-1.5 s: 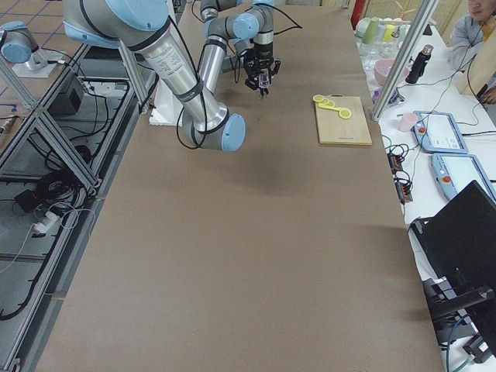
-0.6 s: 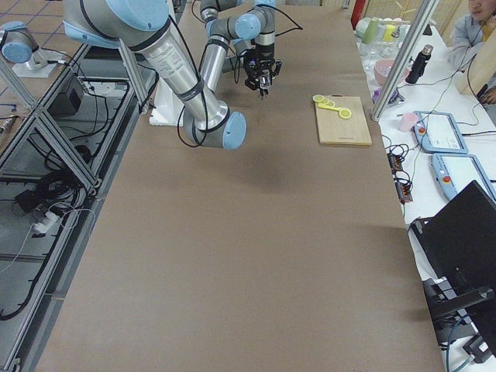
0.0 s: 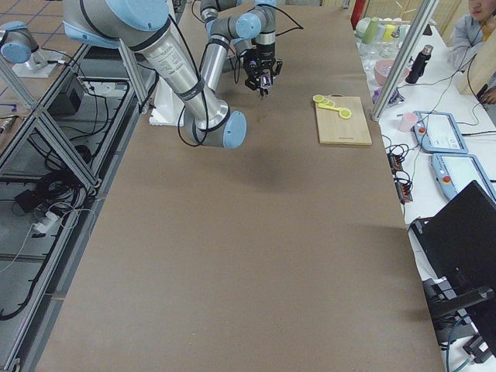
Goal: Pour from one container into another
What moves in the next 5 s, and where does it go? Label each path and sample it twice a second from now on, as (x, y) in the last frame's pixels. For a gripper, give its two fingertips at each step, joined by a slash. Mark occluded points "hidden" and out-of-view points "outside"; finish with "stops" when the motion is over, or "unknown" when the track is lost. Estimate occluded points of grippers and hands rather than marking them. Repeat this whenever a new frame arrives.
small clear glass cup: (266, 79) (267, 78) (268, 76) (270, 74) (275, 71) (280, 72) (288, 85) (293, 99) (295, 115) (297, 131) hidden
steel jigger: (263, 91) (263, 91) (263, 91) (263, 91) (263, 91) (263, 91) hidden hidden hidden (285, 58) (286, 57)
robot's left gripper: (267, 93)/(263, 94) (267, 93)/(263, 94) (267, 93)/(263, 95) (267, 94)/(263, 95) (267, 94)/(263, 95) (273, 92)/(269, 94) (282, 85)/(278, 87) (293, 72)/(289, 74) (293, 67)/(290, 69) (290, 63)/(287, 65) (287, 62)/(285, 64)
robot's right gripper: (260, 87)/(270, 85) (261, 87)/(271, 85) (261, 85)/(271, 83) (262, 82)/(273, 80) (268, 77)/(279, 75) (276, 76)/(287, 75) (282, 85)/(294, 85) (284, 107)/(297, 107) (286, 124)/(299, 126) (292, 136)/(305, 139) (297, 145)/(310, 148)

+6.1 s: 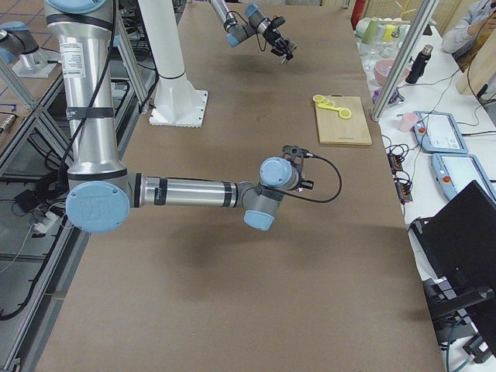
steel jigger: (288, 53) (288, 48) (288, 44) (287, 41) (287, 43) (286, 46) (285, 47) (285, 46) stops
robot's left gripper: (292, 57)/(289, 59) (295, 51)/(293, 53) (294, 43)/(293, 46) (292, 39)/(292, 41) (291, 43)/(291, 44) (289, 46)/(290, 47) stops
robot's right gripper: (292, 181)/(305, 184) (286, 185)/(298, 189) (282, 180)/(293, 184) (280, 178)/(290, 183) (277, 179)/(286, 184) (276, 180)/(286, 184) (276, 180)/(285, 185) (276, 180)/(285, 185) (275, 181)/(284, 186) (275, 181)/(284, 186) (270, 179)/(287, 188)

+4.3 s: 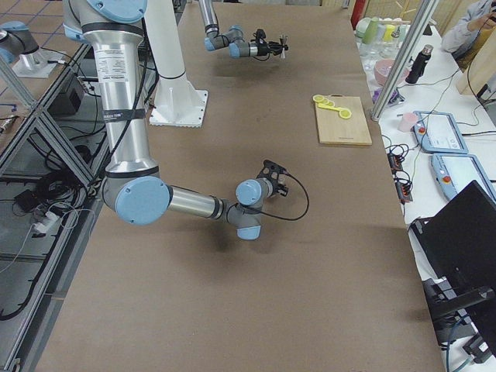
robot's left gripper: (287, 45)/(288, 46) (286, 46)/(287, 47) (285, 47)/(286, 48) (284, 46)/(285, 48) (282, 44)/(283, 46) (281, 45)/(282, 47) (280, 46)/(281, 48) (279, 46)/(281, 49) (277, 44)/(280, 51) (275, 43)/(278, 50) (271, 44)/(273, 52)
robot's right gripper: (275, 181)/(284, 186) (272, 180)/(286, 187) (270, 178)/(288, 187) (271, 175)/(289, 184) (280, 170)/(299, 179) (293, 170)/(310, 183) (298, 186)/(311, 204) (295, 207)/(301, 228) (288, 208)/(291, 230) (288, 211)/(289, 233) (288, 227)/(283, 252)

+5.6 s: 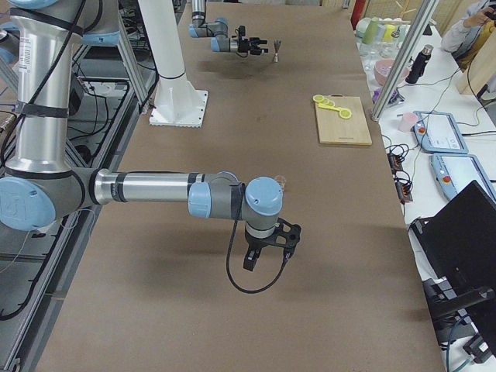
robot's left gripper: (267, 41)/(268, 49) (264, 38)/(264, 46) (264, 39)/(264, 47) (270, 39)/(269, 49) (282, 40)/(279, 50) (295, 40)/(291, 49) (309, 33)/(304, 44) (311, 26)/(307, 37) (308, 19)/(305, 27) (292, 11)/(293, 18) (275, 0)/(279, 6)
robot's right gripper: (262, 239)/(253, 265) (259, 241)/(255, 268) (258, 242)/(256, 270) (260, 242)/(258, 269) (266, 239)/(265, 266) stops

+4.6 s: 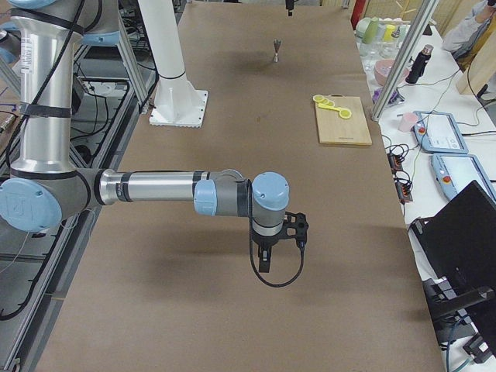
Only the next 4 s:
robot's left gripper: (288, 9)/(290, 15) outside/(276, 3) outside stops

